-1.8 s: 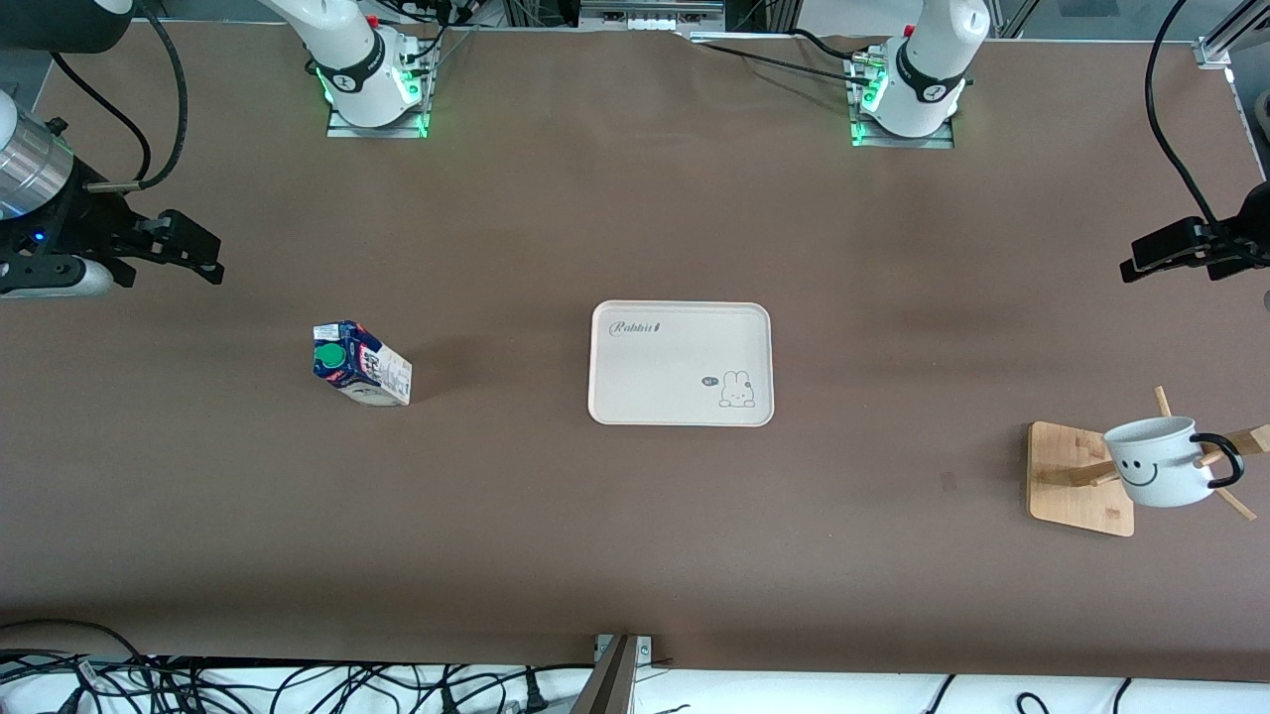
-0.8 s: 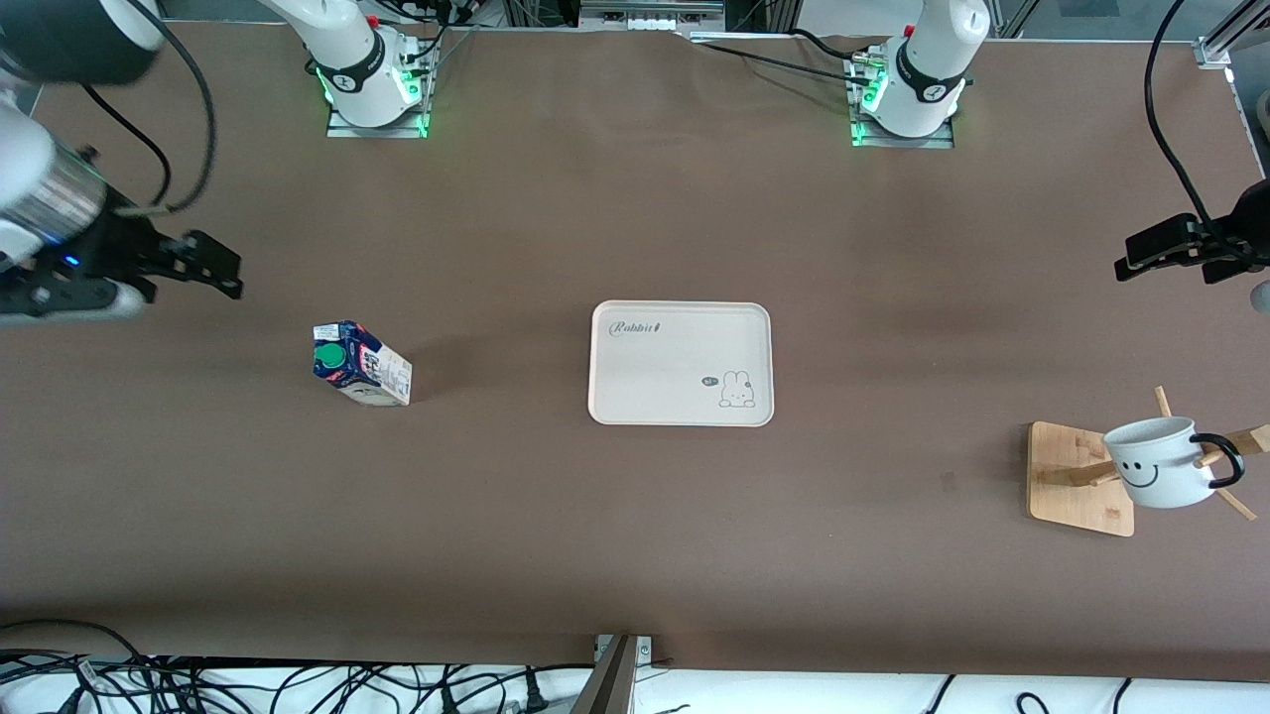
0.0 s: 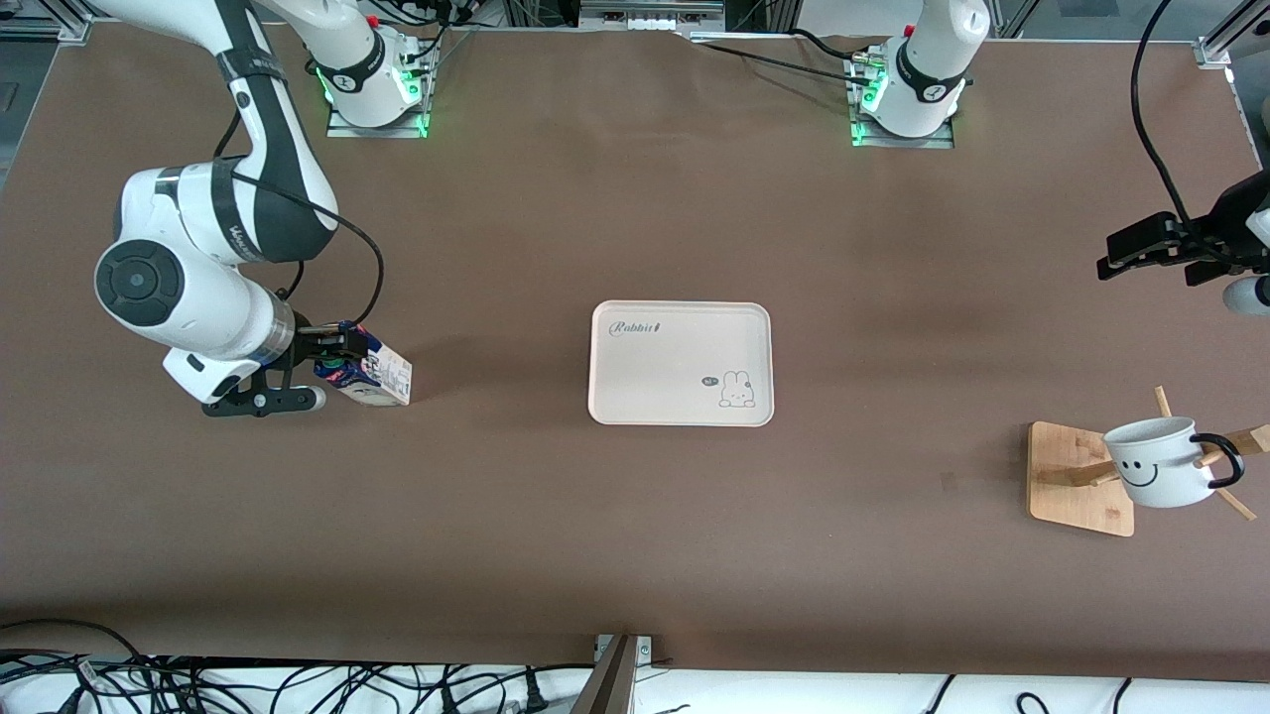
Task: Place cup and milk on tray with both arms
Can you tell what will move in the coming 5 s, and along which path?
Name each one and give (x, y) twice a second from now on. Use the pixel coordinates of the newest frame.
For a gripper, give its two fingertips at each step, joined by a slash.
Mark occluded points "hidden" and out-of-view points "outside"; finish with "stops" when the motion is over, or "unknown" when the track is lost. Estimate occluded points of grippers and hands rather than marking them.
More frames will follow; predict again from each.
blue and white milk carton: (363, 365) (363, 365) (379, 369) (453, 361) (569, 344) (620, 338) stops
robot's left gripper: (1101, 272)/(1182, 278) (1100, 293)/(1179, 297) (1043, 287)/(1107, 292) (1052, 321)/(1115, 323) (1042, 333)/(1103, 334) (1049, 368)/(1107, 362) (1065, 387)/(1119, 376) (1088, 399)/(1141, 386) (1088, 408)/(1137, 392) (1080, 417)/(1128, 401) (1086, 439)/(1135, 422)
robot's right gripper: (291, 360)/(354, 356) (303, 356)/(363, 353) (325, 358)/(356, 356) (394, 345)/(425, 342) (562, 313)/(592, 311) (606, 320)/(635, 319) (599, 325)/(639, 325) (580, 331)/(643, 332) (400, 332)/(473, 336) (227, 284)/(302, 281) (178, 220)/(258, 217)

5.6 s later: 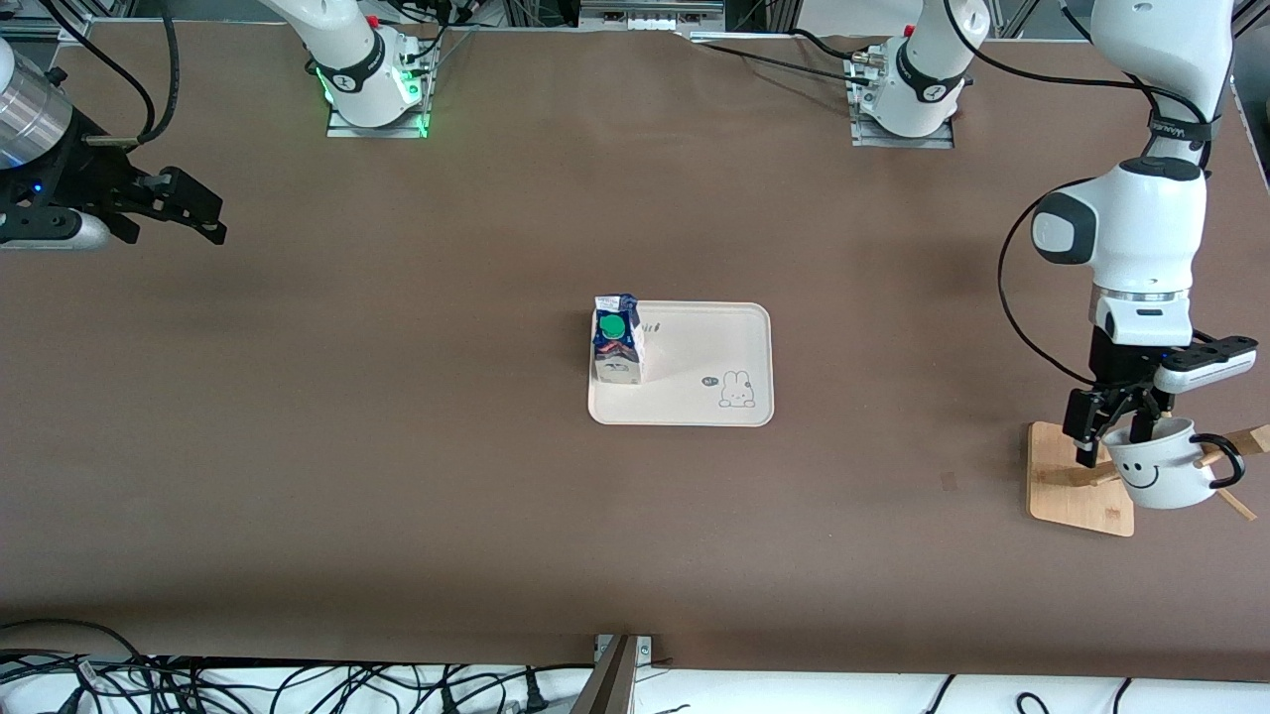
white smiley mug: (1163, 462) (1179, 473) (1190, 482) (1171, 484) (1152, 478) (1133, 469) (1102, 434) (934, 363) (882, 359) (817, 345) hidden
robot's left gripper: (1088, 466)/(1138, 447) (1120, 475)/(1165, 456) (1134, 475)/(1143, 472) (1120, 476)/(1124, 474) (1099, 471)/(1103, 470) (1077, 456)/(1081, 455) (1051, 409)/(1056, 408) (896, 329)/(901, 328) (862, 313)/(868, 314) (802, 294)/(807, 295) (740, 284)/(745, 285)

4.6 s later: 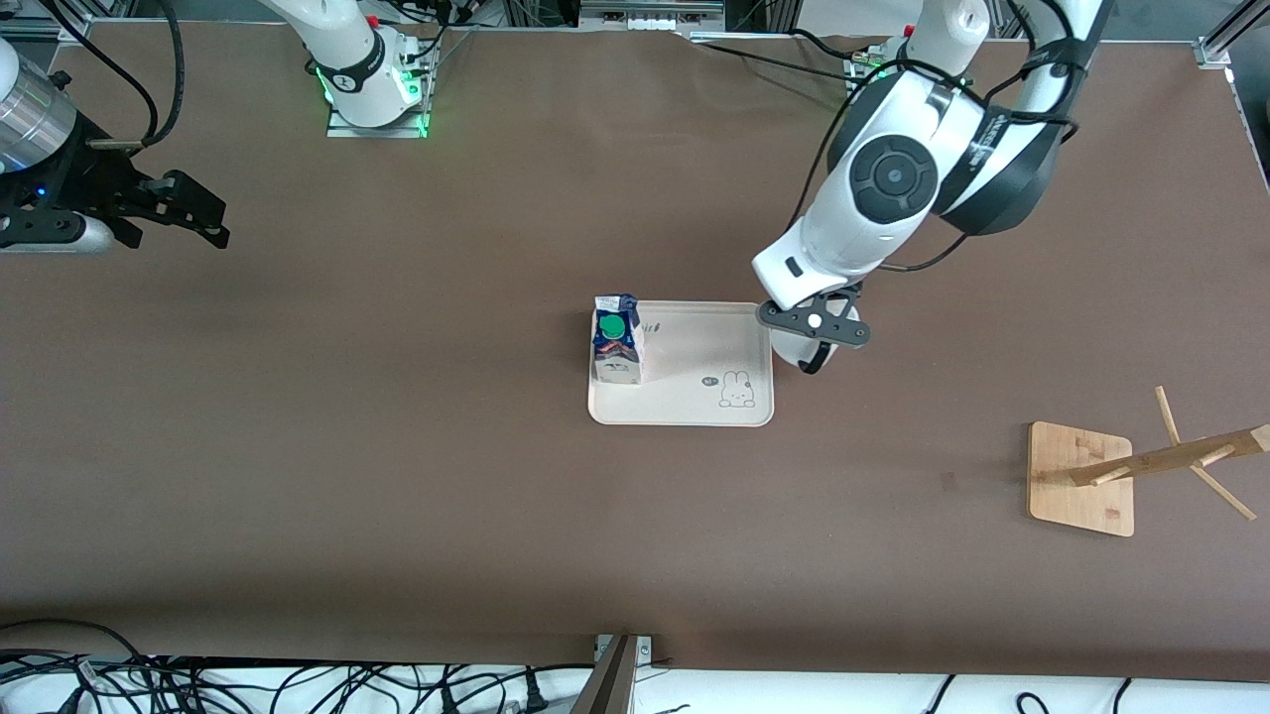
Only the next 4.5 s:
white smiley mug: (800, 341) hidden hidden hidden hidden hidden (736, 345) stops
robot's left gripper: (788, 293)/(793, 294) (738, 287)/(743, 288) (727, 306)/(732, 307) (724, 311)/(729, 311) (714, 316)/(719, 317) (699, 328)/(717, 331) (705, 327)/(765, 335) (827, 306)/(900, 310) (1077, 315)/(1162, 312) (1066, 301)/(1146, 303)

